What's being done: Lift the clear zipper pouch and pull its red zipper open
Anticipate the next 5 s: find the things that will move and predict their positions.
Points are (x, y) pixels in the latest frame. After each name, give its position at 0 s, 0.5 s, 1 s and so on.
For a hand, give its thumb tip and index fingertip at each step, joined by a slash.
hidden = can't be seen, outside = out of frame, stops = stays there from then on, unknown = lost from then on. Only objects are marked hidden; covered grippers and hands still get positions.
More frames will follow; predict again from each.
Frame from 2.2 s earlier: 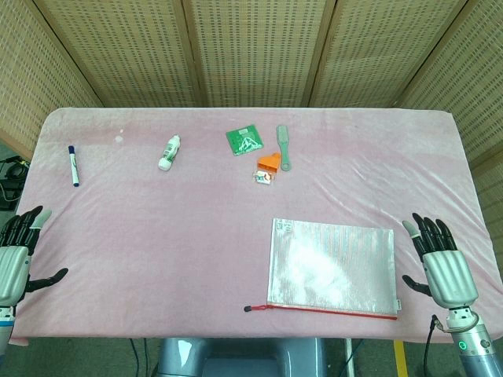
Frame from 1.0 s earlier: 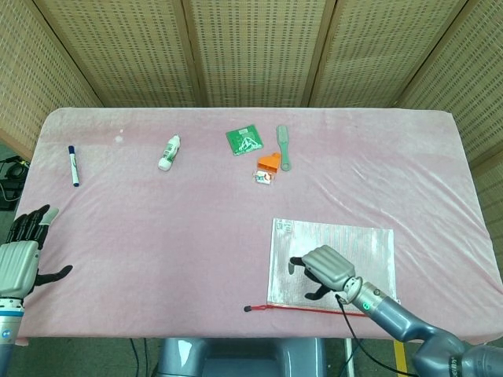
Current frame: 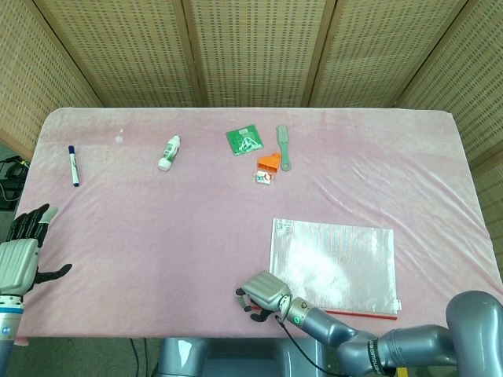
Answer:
clear mesh pouch with red zipper: (332, 268) (332, 268) (332, 268) (332, 268) (332, 267) (323, 266) (296, 264) (272, 259) stops
left robot hand: (71, 265)/(57, 207) (72, 265)/(58, 208) (73, 266)/(60, 208) (73, 266)/(61, 208) (74, 266)/(61, 209) (74, 267)/(61, 209) (72, 266)/(60, 208) (82, 262)/(72, 205) (135, 259)/(133, 211) (192, 256)/(199, 218) (220, 256)/(227, 222)
right robot hand: (251, 316)/(244, 307) (255, 313)/(250, 305) (259, 310)/(255, 305) (260, 309)/(258, 306) (257, 307)/(255, 303) (251, 294)/(249, 289) (239, 268)/(237, 264) (227, 255)/(225, 251) (226, 251)/(225, 245) (229, 246)/(227, 241) (232, 242)/(229, 237)

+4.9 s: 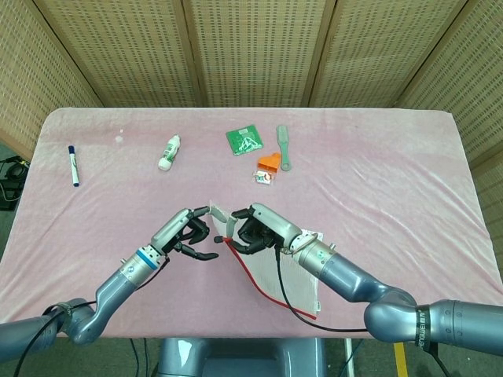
clear mesh pouch with red zipper: (271, 258) (272, 258) (273, 252) (273, 246) (266, 240) (259, 237) (256, 235) (256, 232) (256, 227) (253, 224) (247, 220)
left robot hand: (218, 255)/(226, 221) (230, 261)/(233, 226) (231, 251)/(231, 231) (233, 243)/(231, 233) (231, 237)/(229, 229) (228, 231)/(226, 223) (227, 226)/(225, 217) (227, 219)/(225, 209) (227, 210)/(224, 202) (225, 209)/(221, 201) (221, 201)/(217, 193)
right robot hand: (231, 242)/(229, 237) (233, 240)/(231, 235) (236, 239)/(234, 234) (240, 243)/(239, 238) (244, 249)/(242, 243) (246, 250)/(244, 245) (247, 250)/(245, 245) (247, 252)/(244, 247) (250, 259)/(248, 253) (255, 258)/(253, 253) (259, 260)/(257, 254)

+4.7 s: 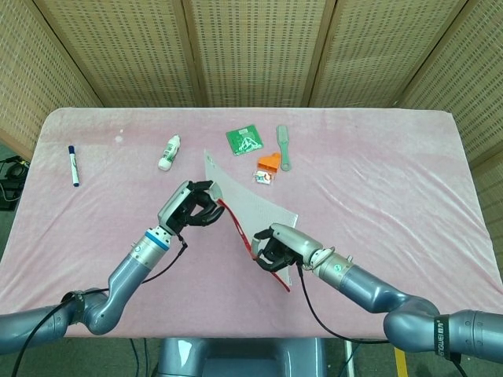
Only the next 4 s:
clear mesh pouch with red zipper: (251, 224) (245, 217) (241, 209) (232, 198) (223, 198) (218, 199) (208, 215) (196, 247) (189, 269)
left robot hand: (223, 207)/(219, 199) (219, 198)/(215, 189) (218, 188)/(212, 180) (207, 182)/(202, 173) (187, 173)/(181, 163) (176, 169)/(169, 160) (182, 186)/(172, 140) (154, 203)/(140, 136) (123, 210)/(105, 145)
right robot hand: (256, 259)/(255, 254) (260, 260)/(258, 254) (266, 261)/(264, 255) (279, 262)/(277, 257) (296, 264)/(294, 259) (306, 266)/(304, 261) (312, 272)/(303, 238) (342, 260)/(333, 203) (369, 243)/(365, 184)

